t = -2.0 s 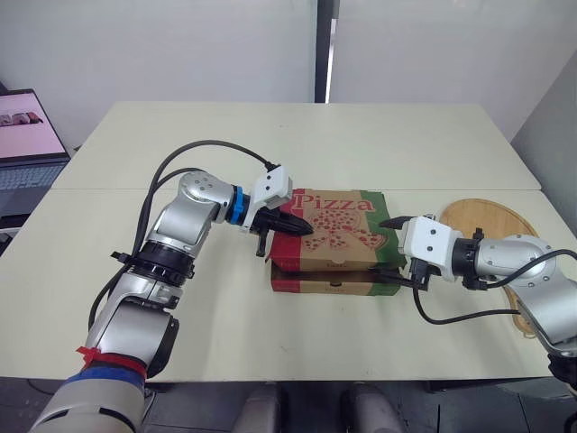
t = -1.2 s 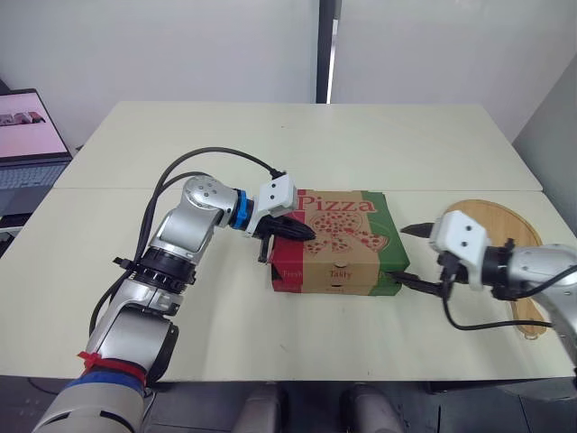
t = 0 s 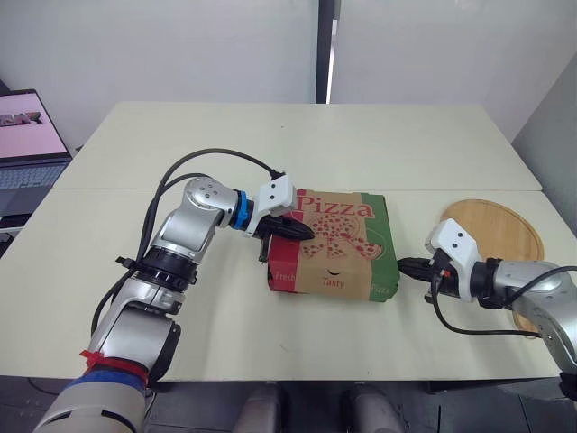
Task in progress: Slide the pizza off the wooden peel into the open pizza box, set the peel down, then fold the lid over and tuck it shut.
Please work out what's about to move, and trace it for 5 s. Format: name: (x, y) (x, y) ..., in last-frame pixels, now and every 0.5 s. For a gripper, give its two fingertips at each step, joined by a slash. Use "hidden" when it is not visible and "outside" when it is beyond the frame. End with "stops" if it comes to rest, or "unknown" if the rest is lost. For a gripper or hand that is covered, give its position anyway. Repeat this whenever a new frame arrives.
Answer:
right gripper: (398, 265)/(398, 262) (378, 285)/(383, 247) (363, 286)/(369, 244) (355, 277)/(363, 236) (354, 270)/(363, 230) (355, 268)/(366, 228) (388, 264)/(403, 228) (402, 259)/(409, 243) (397, 261)/(399, 247) (398, 266)/(404, 235) (384, 263)/(392, 230)

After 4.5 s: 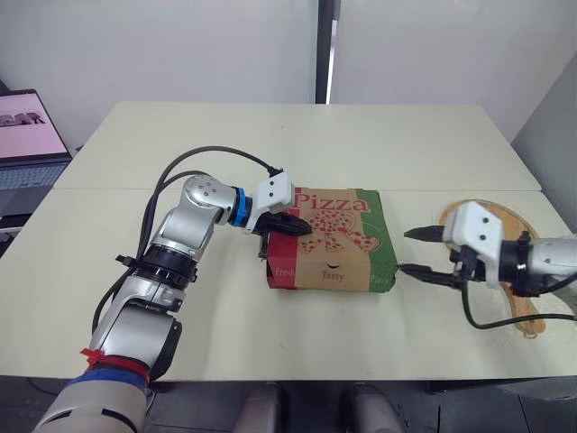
cardboard pizza box: (332, 239) (330, 237) (328, 235) stops
left gripper: (312, 232)/(311, 228) (312, 230)/(311, 226) (311, 228)/(310, 224) (311, 227)/(310, 224) (312, 227)/(311, 224) (312, 230)/(311, 226) (313, 231)/(312, 227) (291, 223)/(290, 220) (243, 245)/(243, 242) (265, 252)/(264, 248) (269, 254)/(268, 251)
right gripper: (398, 266)/(404, 235) (384, 263)/(392, 230) (371, 260)/(380, 226) (364, 257)/(373, 223) (358, 254)/(366, 220) (355, 258)/(361, 225) (343, 241)/(349, 223) (330, 237)/(333, 230) (322, 242)/(323, 238) (321, 244)/(322, 240) (320, 248)/(321, 244)

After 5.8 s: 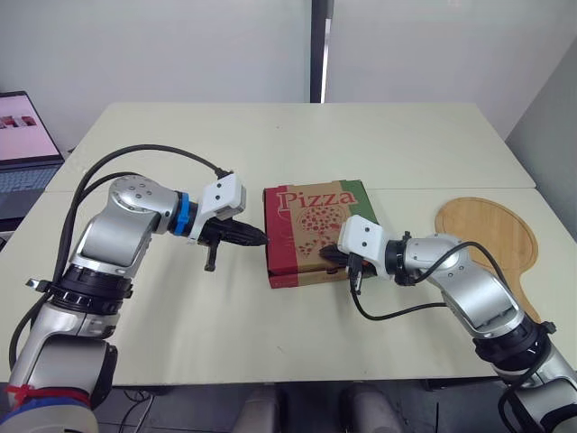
cardboard pizza box: (325, 234) (325, 234) (325, 234) (325, 234) (325, 234) (325, 234) (325, 234) (326, 234) (327, 242) (328, 248) (329, 248)
left gripper: (268, 241)/(267, 237) (279, 243)/(278, 240) (284, 246)/(283, 242) (287, 252)/(286, 248) (287, 261)/(286, 257) (287, 261)/(286, 257) (252, 214)/(251, 210) (261, 230)/(260, 227) (267, 245)/(267, 241) (240, 260)/(239, 256) (170, 283)/(168, 279)
right gripper: (319, 253)/(320, 250) (319, 254)/(320, 251) (319, 254)/(320, 251) (319, 254)/(320, 251) (319, 254)/(320, 251) (359, 246)/(360, 243) (402, 221)/(403, 217) (396, 249)/(398, 245) (391, 276)/(392, 272) (409, 286)/(410, 281) (456, 276)/(458, 272)

